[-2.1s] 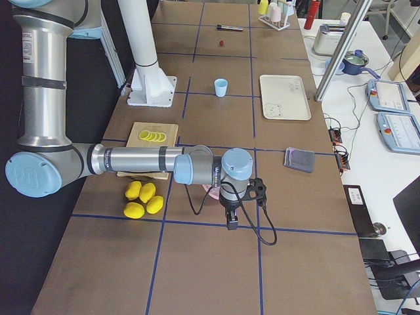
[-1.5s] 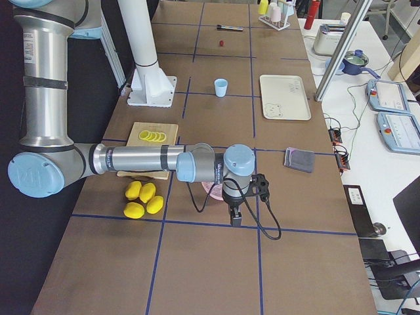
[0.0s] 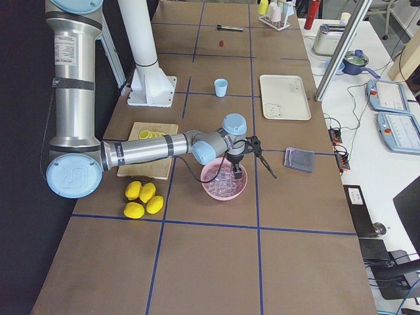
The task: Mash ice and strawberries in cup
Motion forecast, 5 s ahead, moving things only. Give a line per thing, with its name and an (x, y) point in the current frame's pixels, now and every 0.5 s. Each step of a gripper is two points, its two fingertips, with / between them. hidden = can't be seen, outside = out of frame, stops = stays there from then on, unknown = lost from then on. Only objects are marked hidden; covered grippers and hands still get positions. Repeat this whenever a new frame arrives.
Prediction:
clear ice cube: (232, 179) (232, 179) (233, 177) (236, 171) (238, 166) (246, 134) (247, 103) (237, 88) (226, 79) hidden hidden
robot's right gripper: (232, 161)/(237, 177) (228, 165)/(232, 179) (227, 169)/(230, 179) (227, 173)/(228, 178) (234, 165)/(235, 170) (246, 132)/(248, 137) (245, 102)/(247, 106) (234, 85)/(235, 88) (225, 77)/(226, 80) (221, 78)/(221, 81) (219, 76)/(220, 83)

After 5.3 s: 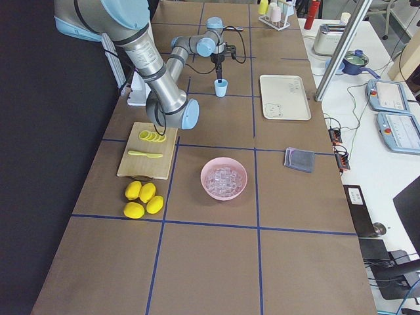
clear ice cube: (217, 182) (217, 182) (217, 182) (217, 182) (217, 182) (217, 182) (217, 182) (217, 182) (217, 182) (219, 175) (224, 156)
robot's right gripper: (219, 73)/(220, 83) (227, 75)/(228, 85) (234, 98)/(236, 110) (231, 127)/(233, 142) (221, 152)/(224, 168) (220, 169)/(222, 183) (221, 168)/(222, 182) (219, 167)/(220, 180) (216, 171)/(217, 183) (216, 174)/(216, 182) (217, 170)/(217, 175)

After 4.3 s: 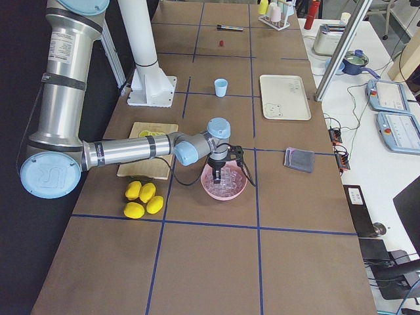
clear ice cube: (217, 182) (222, 164) (227, 145) (231, 123) (230, 90) (226, 87) (221, 84) (219, 82) hidden hidden hidden
robot's right gripper: (215, 172)/(216, 183) (216, 174)/(217, 179) (218, 156)/(219, 161) (231, 117)/(232, 121) (229, 86)/(229, 90) (222, 73)/(222, 76) (219, 76)/(219, 79) (220, 73)/(219, 82) (229, 76)/(228, 86) (229, 100)/(232, 113) (227, 131)/(232, 146)

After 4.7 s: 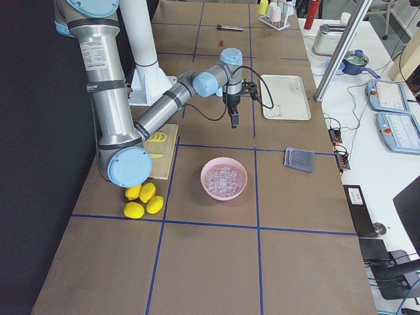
clear ice cube: (227, 185) (227, 185) (227, 185) (227, 185) (227, 185) (227, 185) (226, 184) (229, 174) (231, 158) (231, 119) (229, 90)
robot's right gripper: (230, 114)/(234, 127) (224, 141)/(229, 156) (221, 166)/(226, 182) (222, 172)/(225, 188) (223, 174)/(226, 188) (222, 174)/(225, 186) (221, 176)/(224, 186) (222, 178)/(223, 183) (232, 153)/(234, 157) (236, 111)/(237, 115) (229, 82)/(229, 85)

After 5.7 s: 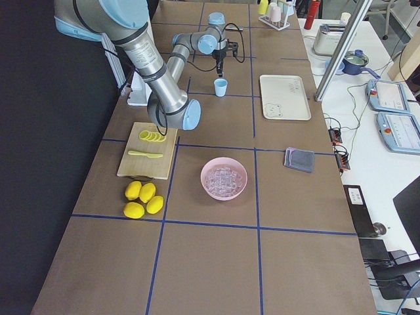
robot's left gripper: outside outside outside outside outside outside outside outside (238, 12)/(235, 18) (231, 32)/(229, 38) (227, 38)/(225, 44)
robot's right gripper: (221, 74)/(221, 77) (221, 71)/(220, 79) (231, 72)/(231, 82) (254, 96)/(257, 108) (257, 148)/(265, 165) (228, 197)/(234, 219) (215, 209)/(218, 233) stops

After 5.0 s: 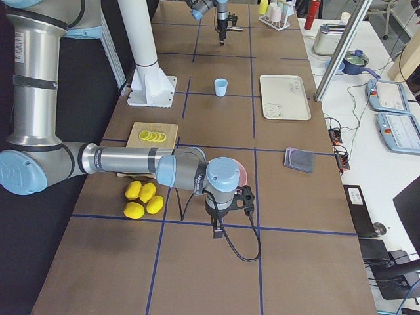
red strawberry: (222, 43) (222, 43) (222, 44) (222, 45) (222, 47) (222, 52) (222, 64) (222, 75) hidden hidden hidden
robot's left gripper: (227, 38)/(225, 44) (226, 38)/(223, 44) (225, 42)/(224, 44) (227, 38)/(226, 41) (228, 36)/(228, 38) (224, 52)/(224, 55) (223, 67)/(223, 71) (224, 73)/(224, 77) (224, 68)/(224, 77) (237, 43)/(234, 52) (253, 8)/(248, 14)

